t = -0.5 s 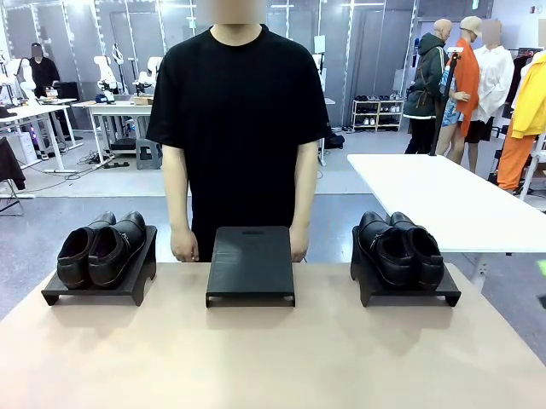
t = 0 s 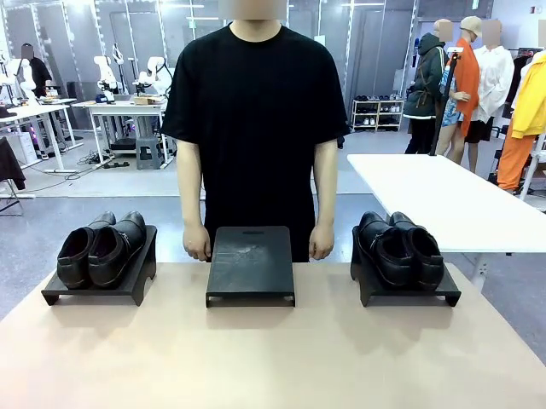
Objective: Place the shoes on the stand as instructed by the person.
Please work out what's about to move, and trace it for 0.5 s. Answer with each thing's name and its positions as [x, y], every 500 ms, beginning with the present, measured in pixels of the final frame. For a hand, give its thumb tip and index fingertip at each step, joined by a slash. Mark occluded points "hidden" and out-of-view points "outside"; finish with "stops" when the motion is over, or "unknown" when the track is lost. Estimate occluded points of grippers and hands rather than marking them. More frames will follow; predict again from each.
human hand on the left: [209, 256]/[203, 260] [220, 252]/[214, 256]

